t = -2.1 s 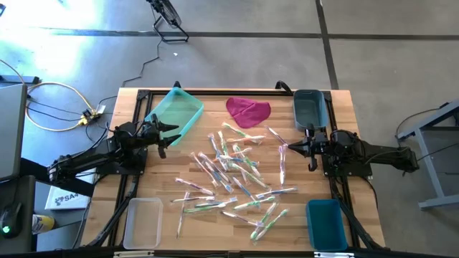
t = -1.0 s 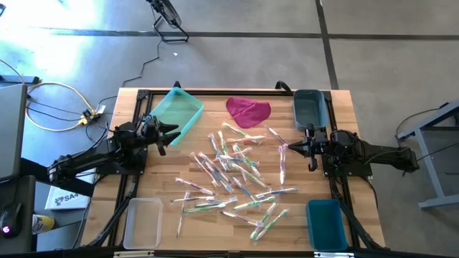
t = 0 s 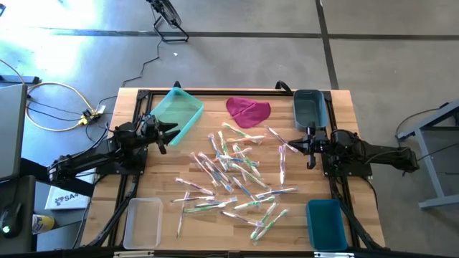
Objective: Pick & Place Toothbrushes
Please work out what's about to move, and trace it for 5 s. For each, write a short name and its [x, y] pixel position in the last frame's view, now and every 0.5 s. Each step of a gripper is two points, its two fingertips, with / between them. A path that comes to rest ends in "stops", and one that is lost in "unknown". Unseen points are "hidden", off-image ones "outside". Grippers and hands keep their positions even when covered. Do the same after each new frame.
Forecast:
robot's right gripper: [288, 143]/[288, 143] [288, 143]/[288, 143] [288, 141]/[288, 141] [288, 139]/[288, 139] [288, 139]/[288, 139] [291, 137]/[291, 137] [285, 136]/[285, 136] [272, 134]/[272, 134] [256, 136]/[256, 136] stops

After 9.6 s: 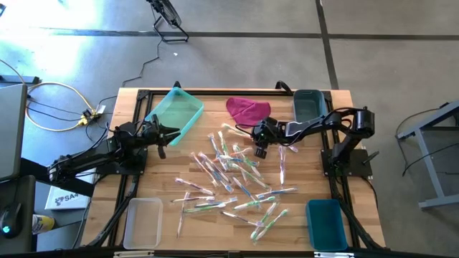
orange wrapped toothbrush: [246, 135] [244, 134] [243, 133] [241, 131] [240, 130] [239, 129] [239, 128] [238, 127] [232, 128] [225, 130] [224, 133]
robot's right gripper: [254, 140]/[255, 138] [254, 140]/[255, 138] [253, 140]/[254, 138] [249, 136]/[250, 134] [250, 135]/[251, 133] [249, 134]/[250, 132] [247, 133]/[248, 131] [247, 133]/[248, 130] [239, 138]/[239, 135] [232, 138]/[233, 135] [232, 139]/[232, 136]

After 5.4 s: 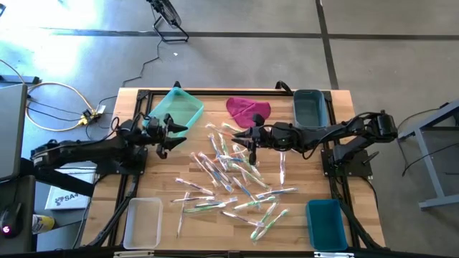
orange wrapped toothbrush: [224, 133] [224, 133] [224, 140] [223, 141] stops
robot's left gripper: [189, 129]/[187, 139] [196, 134]/[195, 145] [211, 133]/[211, 144] [219, 137]/[217, 148] [219, 137]/[217, 148] [219, 137]/[218, 148] [222, 138]/[221, 149] [222, 140]/[221, 147] stops
robot's right gripper: [232, 139]/[232, 136] [232, 139]/[232, 137] [232, 146]/[232, 144] [230, 147]/[231, 145] stops

